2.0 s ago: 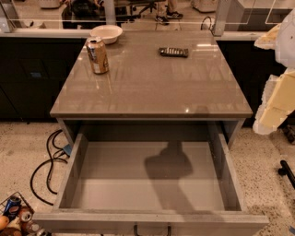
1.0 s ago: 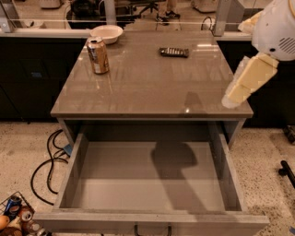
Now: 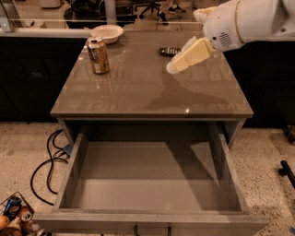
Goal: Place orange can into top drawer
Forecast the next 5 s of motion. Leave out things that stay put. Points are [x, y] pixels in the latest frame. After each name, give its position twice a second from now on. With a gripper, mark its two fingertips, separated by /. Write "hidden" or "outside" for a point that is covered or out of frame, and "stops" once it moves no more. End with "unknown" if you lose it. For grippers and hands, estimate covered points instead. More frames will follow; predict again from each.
cream two-finger gripper: [170, 70]/[195, 13] [159, 69]/[184, 15] [149, 69]/[173, 18] [129, 59]/[152, 14] [113, 51]/[135, 12] [103, 56]/[127, 21] [94, 61]/[120, 30] [89, 61]/[113, 35] [88, 57]/[106, 37] [86, 54]/[98, 39] [84, 52]/[95, 39]

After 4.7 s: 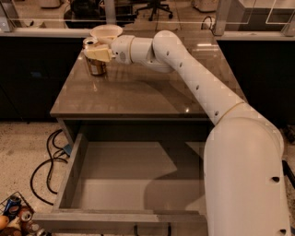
orange soda can: [94, 57] [93, 57] [92, 57] [99, 60] [107, 64] [113, 75] [116, 99] [120, 119] [126, 131] [132, 136] [137, 141]
cream two-finger gripper: [85, 53]/[95, 39] [84, 52]/[94, 39] [83, 52]/[94, 38] [89, 56]/[101, 41] [96, 60]/[108, 43] [101, 71]/[114, 52] [103, 99]/[118, 77] [107, 121]/[123, 97] [112, 134]/[129, 110] [121, 138]/[134, 116] [129, 143]/[140, 121]

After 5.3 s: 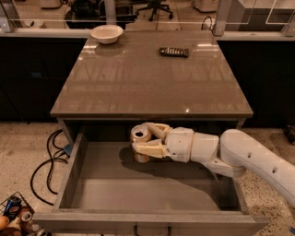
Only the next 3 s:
orange soda can: [141, 144] [136, 148] [130, 153] [125, 157] [120, 162] stops
cream two-finger gripper: [134, 146]/[144, 125] [129, 151]/[138, 130] [124, 156]/[132, 135] [119, 162]/[126, 139] [114, 166]/[121, 144] stops

